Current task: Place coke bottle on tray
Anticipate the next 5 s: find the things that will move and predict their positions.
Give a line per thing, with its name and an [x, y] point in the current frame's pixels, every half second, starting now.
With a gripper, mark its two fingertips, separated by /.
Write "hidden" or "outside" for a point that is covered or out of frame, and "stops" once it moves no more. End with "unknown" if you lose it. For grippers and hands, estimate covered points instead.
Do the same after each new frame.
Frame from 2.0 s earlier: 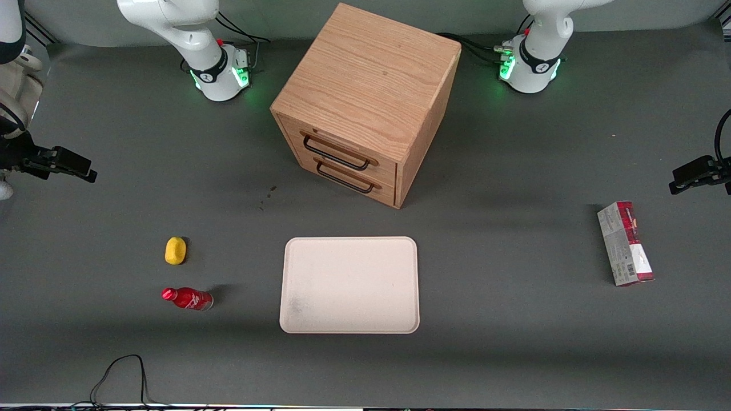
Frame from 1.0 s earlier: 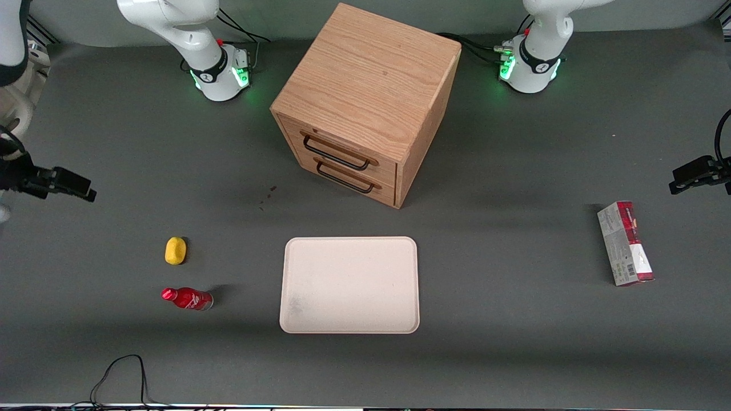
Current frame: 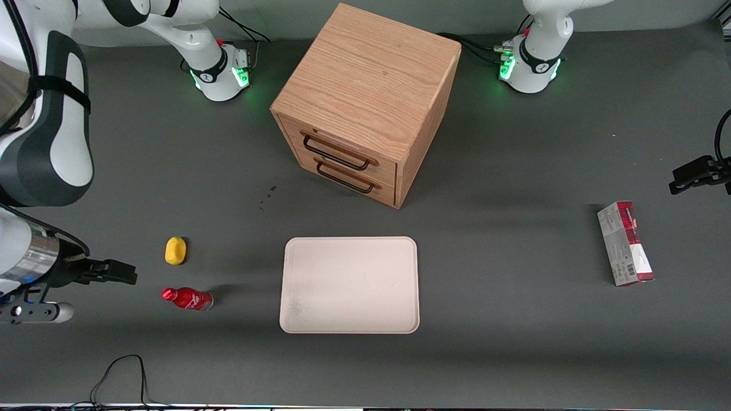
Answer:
red coke bottle: [190, 298] [190, 298] [190, 298] [190, 298] [190, 298] [190, 298] [178, 294] [140, 255] [165, 238] [206, 228] [236, 238]
gripper: [92, 279]/[134, 279] [112, 288]/[152, 288] [139, 299]/[176, 298] [154, 300]/[188, 299] [160, 296]/[192, 296] [171, 297]/[182, 297] [160, 295]/[172, 295] [111, 254]/[125, 254] [77, 207]/[93, 206] [159, 215]/[175, 212] [234, 208]/[250, 205]

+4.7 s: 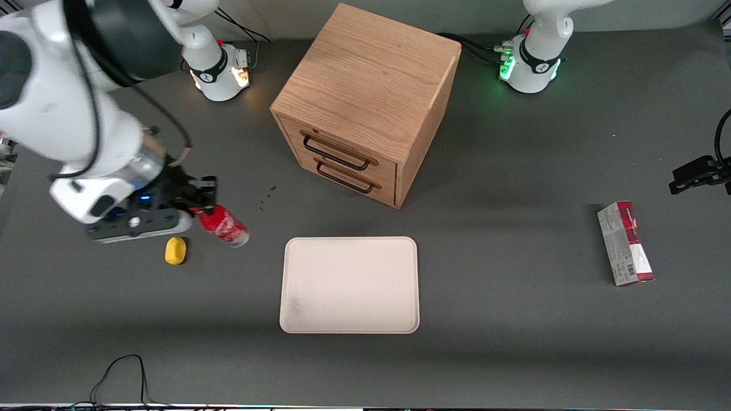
red coke bottle: [222, 224] [246, 247] [270, 270] [290, 289] [296, 296] stops
gripper: [196, 213]/[211, 210] [239, 218]/[254, 216] [257, 268]/[271, 267] [275, 282]/[288, 281] [282, 290]/[294, 289] [272, 291]/[300, 289] [237, 253]/[278, 253] [162, 210]/[208, 215] [74, 191]/[118, 194] [53, 181]/[96, 182] [48, 179]/[91, 181]

